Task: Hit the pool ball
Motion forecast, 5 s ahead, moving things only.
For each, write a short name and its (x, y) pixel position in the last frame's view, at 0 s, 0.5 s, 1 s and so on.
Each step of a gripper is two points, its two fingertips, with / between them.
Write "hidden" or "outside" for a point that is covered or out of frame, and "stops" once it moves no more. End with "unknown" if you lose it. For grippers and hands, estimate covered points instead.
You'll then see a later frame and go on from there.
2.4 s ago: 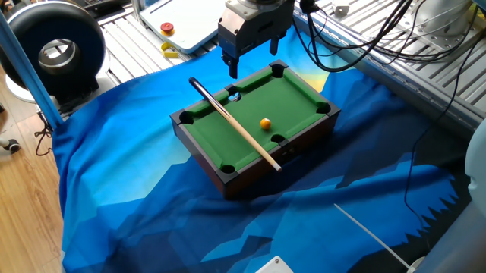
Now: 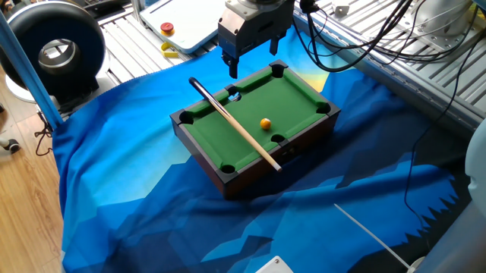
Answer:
gripper: (236, 74)/(274, 53) (236, 74)/(274, 53) (236, 74)/(274, 53) (256, 64)/(258, 63) (258, 65)/(261, 64) (260, 66)/(263, 65) (262, 69)/(264, 67) (252, 72)/(255, 71) (255, 63)/(258, 61) (254, 55)/(257, 54) (242, 56)/(259, 49)

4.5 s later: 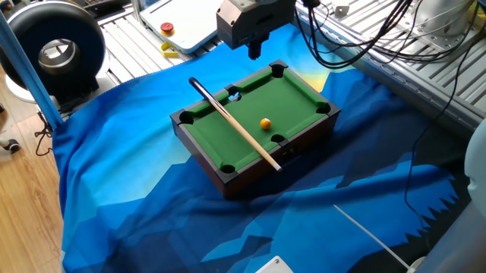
gripper: (255, 56)/(258, 55) (245, 58)/(262, 50) (229, 57)/(260, 41) (228, 52)/(259, 37) (230, 53)/(260, 37) (234, 54)/(263, 37) (235, 53)/(264, 35) (235, 53)/(265, 36) (238, 55)/(260, 34) (237, 56)/(258, 34) (233, 52)/(257, 32)

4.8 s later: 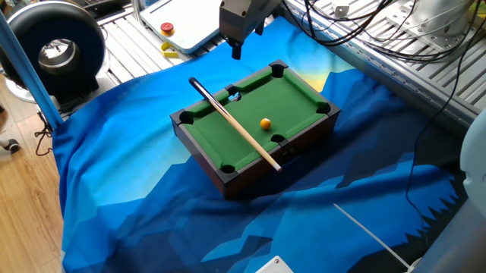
gripper: (236, 54)/(258, 33) (227, 49)/(253, 29) (214, 44)/(241, 25) (193, 40)/(221, 21) (182, 37)/(214, 21) (183, 39)/(214, 23) (189, 41)/(220, 23) (185, 44)/(215, 27) (180, 44)/(210, 28) (177, 48)/(207, 32) (176, 59)/(205, 43)

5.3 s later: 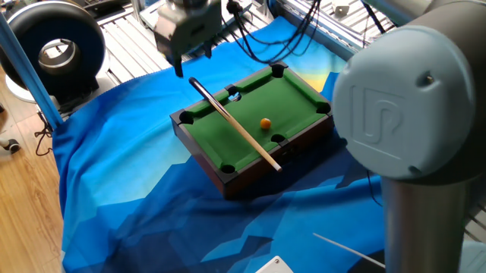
gripper: (181, 75)/(209, 58) (188, 94)/(214, 75) (195, 100)/(221, 82) (199, 106)/(225, 88) (202, 112)/(227, 93) (205, 113)/(224, 99) (207, 113)/(229, 101) (203, 111)/(230, 99) (203, 110)/(226, 99) (215, 106)/(217, 105) (214, 107)/(217, 105)

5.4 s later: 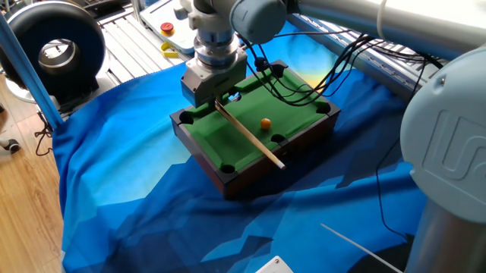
wooden pool cue with black handle: (236, 123) (235, 121) (229, 118) (215, 112) (195, 105) (178, 100) (169, 99) (168, 96) (171, 86) (174, 76) (181, 66)
gripper: (216, 107)/(218, 105) (215, 105)/(217, 103) (208, 102)/(210, 101) (193, 97)/(195, 96) (170, 91)/(172, 89) (152, 87)/(154, 86) (142, 88)/(143, 86) (143, 87)/(144, 85) (140, 83)/(142, 81) (150, 63)/(151, 61) (157, 49)/(159, 47)

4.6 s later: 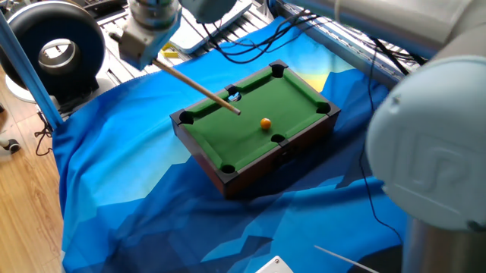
wooden pool cue with black handle: (175, 74) (183, 64) (198, 58) (204, 61) (206, 64) (208, 65) (211, 66) (213, 66) stops
gripper: (151, 59)/(153, 57) (161, 48)/(163, 46) (178, 42)/(180, 41) (187, 46)/(189, 44) (188, 49)/(190, 48) (189, 50)/(191, 49) (192, 51)/(195, 50) (196, 51)/(198, 50) stops

